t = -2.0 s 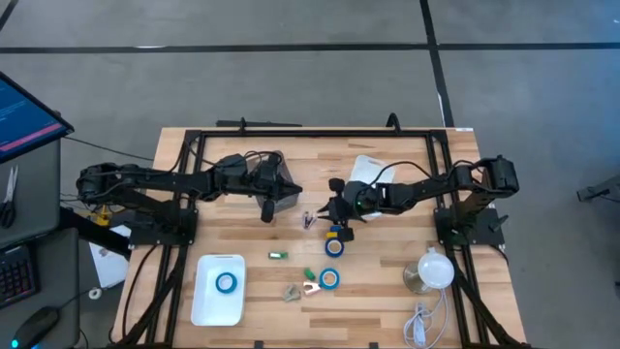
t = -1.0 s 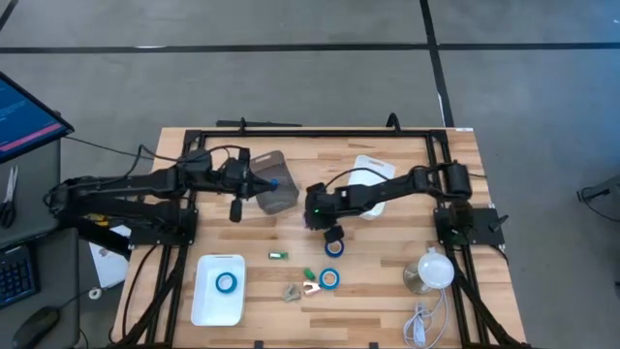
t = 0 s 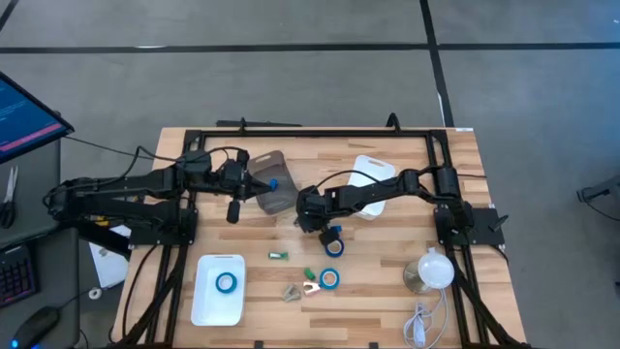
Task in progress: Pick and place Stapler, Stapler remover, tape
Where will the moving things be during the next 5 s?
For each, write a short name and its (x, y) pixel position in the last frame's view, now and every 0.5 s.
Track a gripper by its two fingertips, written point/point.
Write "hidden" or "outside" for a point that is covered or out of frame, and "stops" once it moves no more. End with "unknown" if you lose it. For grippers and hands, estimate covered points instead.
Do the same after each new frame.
pale pink staple remover: (301, 222) (300, 211) hidden hidden hidden (355, 185) stops
robot's right gripper: (309, 223)/(309, 222) (310, 211)/(310, 211) (352, 185)/(352, 185) (368, 194)/(368, 194) (363, 193)/(363, 192) (363, 186)/(363, 182) (356, 212)/(356, 211) (342, 227)/(342, 222) (341, 233)/(340, 221) (339, 231)/(338, 222) (337, 233)/(336, 226)

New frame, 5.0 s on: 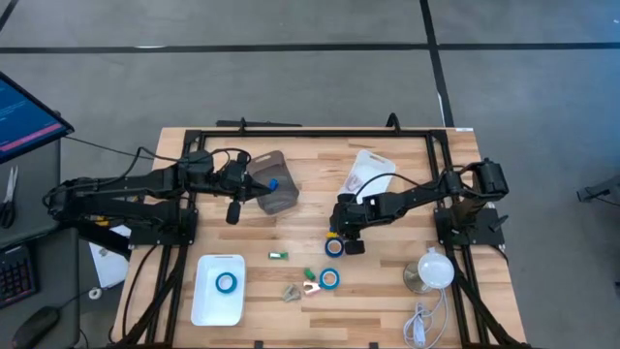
green stapler: (278, 255) (278, 255) (278, 255) (278, 255) (278, 255) (250, 309) (255, 327) stops
robot's right gripper: (337, 233)/(336, 226) (338, 230)/(338, 223) (337, 230)/(337, 223) (339, 230)/(339, 223) (335, 226)/(335, 222) (335, 223)/(335, 222) (329, 217)/(329, 217) (335, 228)/(334, 226) (344, 249)/(342, 245) (339, 258)/(336, 253) (340, 261)/(336, 253)

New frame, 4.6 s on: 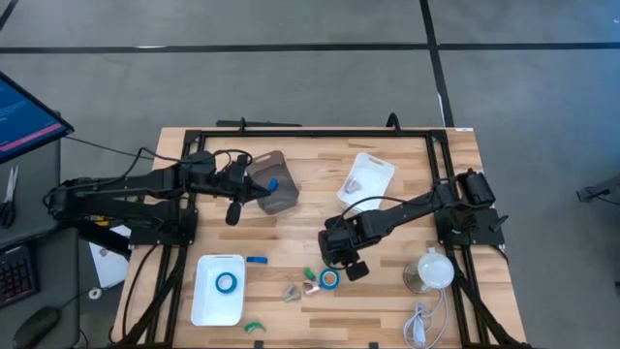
dark blue tape roll: hidden hidden hidden hidden (323, 190) (313, 184) (309, 182) (307, 183) stops
robot's left gripper: (271, 194)/(271, 194) (270, 195)/(270, 195) (270, 195)/(270, 195) (280, 192)/(280, 192) (292, 167)/(292, 167) (293, 174)/(293, 174) (297, 181)/(295, 184) (300, 184)/(298, 189) stops
robot's right gripper: (339, 259)/(336, 252) (340, 260)/(337, 253) (335, 245)/(334, 243) (334, 221)/(334, 220) (320, 197)/(320, 196) (307, 190)/(307, 189) (302, 191)/(302, 189) (300, 192)/(300, 191) (300, 192)/(300, 190) (297, 192)/(298, 191) (295, 195)/(295, 193)

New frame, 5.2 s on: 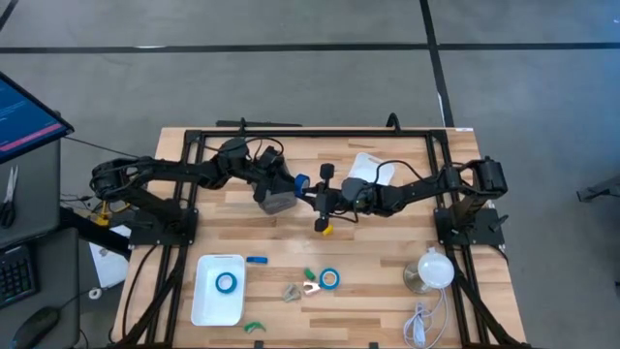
dark blue tape roll: (302, 185) (301, 183) (301, 182) (300, 181) (291, 184) (270, 213) (247, 248) (232, 270) stops
robot's left gripper: (302, 187)/(300, 190) (302, 185)/(300, 189) (302, 186)/(301, 187) (301, 185)/(300, 186) (295, 189)/(294, 190) (258, 210)/(258, 210) (240, 259)/(240, 260) (229, 282)/(229, 283) (228, 280)/(229, 282) (231, 274)/(234, 281) (242, 257)/(243, 262)
robot's right gripper: (295, 195)/(295, 193) (294, 193)/(294, 191) (294, 193)/(294, 188) (309, 202)/(310, 188) (341, 193)/(342, 189) (343, 181)/(343, 181) (344, 177)/(344, 177) (344, 177)/(344, 177) (344, 177)/(344, 177) (342, 177)/(342, 177) (335, 181)/(335, 181)

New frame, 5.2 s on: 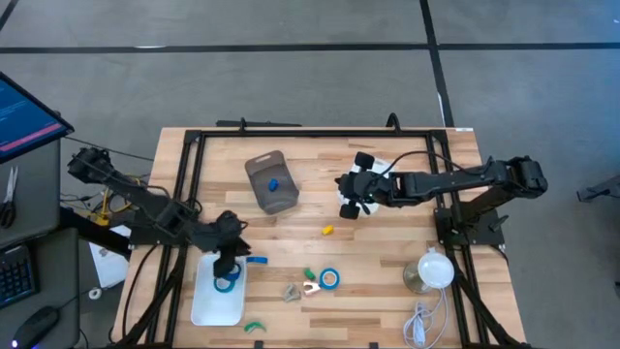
blue stapler: (257, 260) (257, 260) (257, 260) (257, 260) (257, 260) (257, 260) hidden hidden (277, 250) (275, 219) (274, 176)
robot's left gripper: (251, 249)/(251, 253) (264, 240)/(264, 243) (261, 241)/(260, 243) (261, 248)/(260, 254) (263, 254)/(261, 266) (258, 256)/(258, 267) (259, 254)/(259, 265) (260, 256)/(260, 264) (270, 256)/(270, 261) (286, 217)/(286, 221) (278, 174)/(279, 177)

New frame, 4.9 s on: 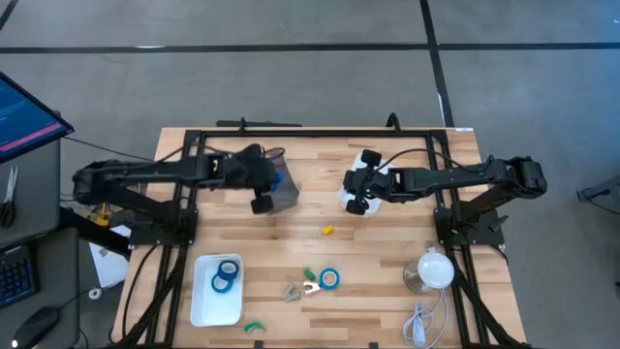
blue stapler: (272, 177) (276, 174) (278, 173) (280, 172) (283, 176) (286, 179) stops
robot's left gripper: (279, 177)/(280, 181) (277, 176)/(278, 179) (275, 175)/(277, 178) (274, 172)/(277, 177) (280, 177)/(281, 179) (290, 203)/(290, 203) (283, 218)/(283, 218) (279, 225)/(279, 225) stops
robot's right gripper: (346, 177)/(346, 177) (346, 177)/(346, 177) (346, 177)/(346, 177) (346, 178)/(346, 178) (347, 178)/(347, 178) (346, 190)/(346, 190) (344, 207)/(344, 207) (344, 207)/(344, 207) (343, 207)/(343, 207) (343, 206)/(343, 206) (344, 196)/(344, 196)

